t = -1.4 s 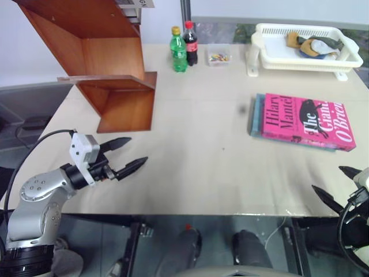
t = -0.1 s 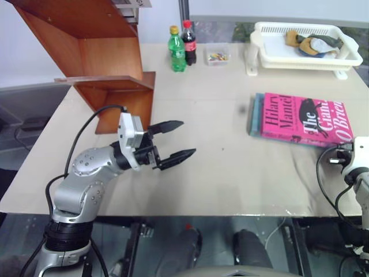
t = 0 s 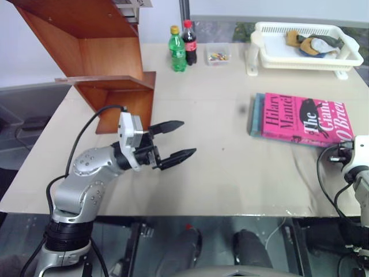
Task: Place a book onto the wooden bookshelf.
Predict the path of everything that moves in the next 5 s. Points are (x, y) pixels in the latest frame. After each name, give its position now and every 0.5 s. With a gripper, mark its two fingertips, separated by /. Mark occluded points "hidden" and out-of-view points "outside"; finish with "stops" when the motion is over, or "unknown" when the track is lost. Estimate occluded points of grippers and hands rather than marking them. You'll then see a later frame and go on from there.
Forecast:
pink hardcover book: (307, 121) (293, 120) (280, 119) (270, 118) (265, 117) (262, 118) (259, 118) (257, 119) (259, 120) stops
teal hardcover book: (295, 122) (283, 122) (272, 121) (264, 120) (261, 119) (260, 119) (260, 119) (259, 118) (263, 119) stops
left gripper: (184, 122)/(197, 149) (187, 127)/(197, 156) (190, 131)/(197, 162) (192, 134)/(197, 164) (193, 134)/(198, 163) (194, 135)/(201, 163) (193, 133)/(201, 161) (192, 132)/(201, 159) (195, 122)/(208, 135) (216, 113)/(221, 111) (226, 112)/(233, 104)
right gripper: (333, 143)/(339, 141) (312, 147)/(318, 145) (291, 152)/(296, 150) (272, 153)/(276, 151) (258, 154)/(263, 151) (276, 127)/(280, 124) (283, 126)/(288, 124) (290, 125)/(295, 123) (301, 128)/(307, 124) (285, 141)/(300, 131) (268, 159)/(295, 138)

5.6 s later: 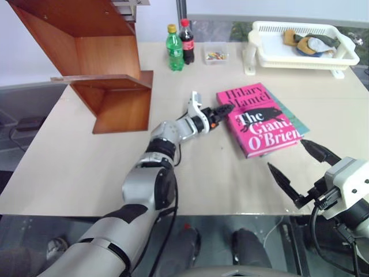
pink hardcover book: (259, 120) (261, 115) (259, 114) (249, 79) (227, 64) (191, 61) (155, 59) (141, 56) (133, 50) (110, 51) (81, 68)
teal hardcover book: (264, 119) (264, 119) (264, 119) (264, 119) (263, 119) (258, 118) (254, 117) stops
left gripper: (228, 112)/(235, 106) (228, 111)/(232, 106) (227, 110)/(231, 105) (214, 69)/(220, 68) (206, 47)/(213, 62) (179, 46)/(184, 62) (152, 46)/(155, 62) (133, 45)/(137, 63) (112, 36)/(116, 59) (83, 38)/(91, 62) (65, 56)/(70, 74)
right gripper: (268, 162)/(300, 140) (268, 160)/(301, 138) (268, 159)/(301, 137) (257, 151)/(288, 128) (248, 143)/(275, 120) (238, 139)/(260, 115) (227, 134)/(246, 110) (222, 132)/(241, 108) (220, 130)/(237, 105) (218, 129)/(234, 104) (218, 129)/(232, 103)

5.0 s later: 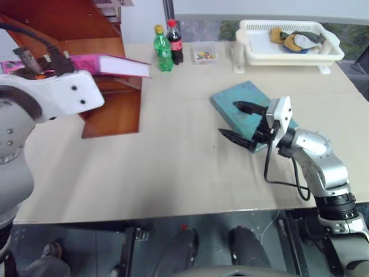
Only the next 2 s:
pink hardcover book: (81, 68) (80, 68) (84, 70) (86, 69) (89, 67)
left gripper: (65, 56)/(70, 74) (76, 54)/(81, 76) (56, 42)/(93, 84) (100, 53)/(125, 77) (145, 62)/(155, 66)
right gripper: (218, 129)/(232, 103) (219, 130)/(235, 103) (223, 128)/(238, 102) (228, 126)/(245, 99) (233, 124)/(252, 95)

